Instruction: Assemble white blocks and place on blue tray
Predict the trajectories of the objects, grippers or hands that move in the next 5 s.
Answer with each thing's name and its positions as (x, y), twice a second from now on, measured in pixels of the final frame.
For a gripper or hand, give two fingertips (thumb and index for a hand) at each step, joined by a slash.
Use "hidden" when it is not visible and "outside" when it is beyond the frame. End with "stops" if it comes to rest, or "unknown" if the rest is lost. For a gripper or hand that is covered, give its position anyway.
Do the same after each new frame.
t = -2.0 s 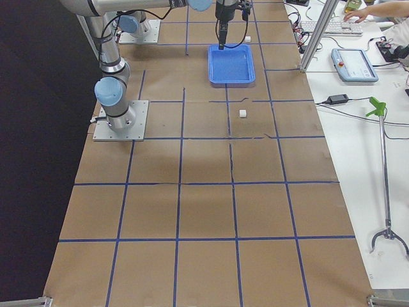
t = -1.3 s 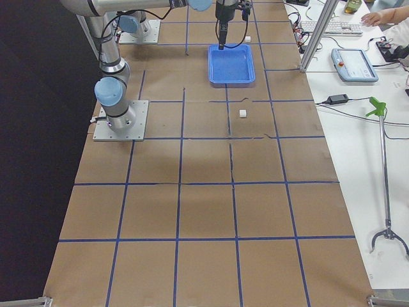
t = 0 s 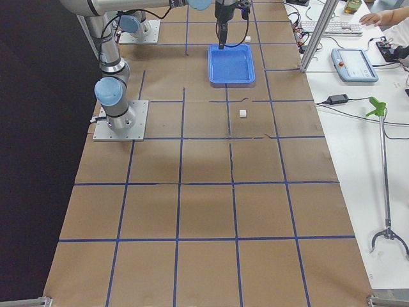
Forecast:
white block: (248, 39) (248, 39) (248, 39) (248, 39) (248, 39) (248, 39) (248, 39) (246, 40) (243, 42) (240, 43) (232, 53)
robot's left gripper: outside outside/(224, 2) (239, 8)/(241, 17) (242, 23)/(244, 31) (245, 30)/(246, 38) (246, 33)/(247, 41) (246, 37)/(247, 41) (248, 35)/(248, 38) (246, 31)/(244, 34) (242, 42)/(237, 43) (232, 56)/(227, 56)
robot's right gripper: (220, 37)/(221, 49) (218, 38)/(224, 50) (217, 47)/(232, 56) (227, 65)/(247, 68) (238, 85)/(256, 85) (243, 104)/(260, 103) (238, 112)/(254, 110) (232, 114)/(248, 113) (233, 114)/(248, 113) (236, 115)/(247, 114) (241, 113)/(248, 112)

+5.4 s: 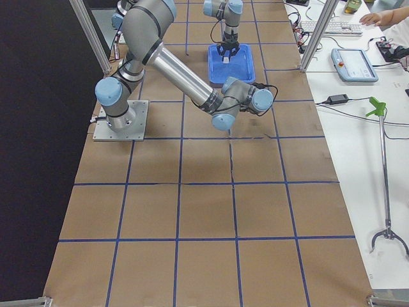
robot's left gripper: (228, 61)/(223, 61) (228, 63)/(222, 62) (235, 56)/(221, 55) (233, 31)/(218, 30) (226, 9)/(210, 8) outside outside outside stops
robot's right gripper: (248, 109)/(254, 108) (243, 96)/(250, 96) (230, 89)/(237, 89) (229, 82)/(236, 82) (228, 69)/(234, 69) (226, 63)/(232, 63) (226, 67)/(232, 67) (225, 67)/(230, 68) stops

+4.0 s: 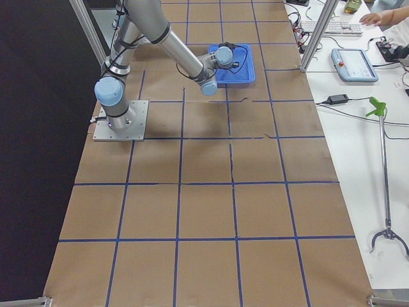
human hand: (369, 24)/(359, 22) (368, 23)/(359, 20) (367, 22)/(359, 19) (366, 22)/(359, 18) (365, 22)/(358, 18) (365, 21)/(357, 17) (365, 21)/(357, 16) (367, 21)/(360, 12) (368, 22)/(363, 9) (368, 22)/(362, 10) (367, 22)/(358, 15)
robot's right gripper: (224, 67)/(230, 67) (223, 67)/(228, 67) (222, 67)/(228, 67) (222, 66)/(227, 67) (222, 67)/(227, 67) (221, 67)/(227, 67) (221, 67)/(227, 67) (222, 67)/(227, 67) (221, 66)/(229, 67) (221, 66)/(234, 66) (225, 62)/(240, 66)

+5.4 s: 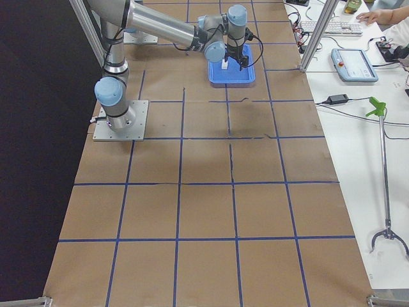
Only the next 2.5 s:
robot's right gripper: (227, 62)/(240, 69) (219, 58)/(226, 71) (217, 46)/(217, 58) (217, 42)/(216, 54) stops

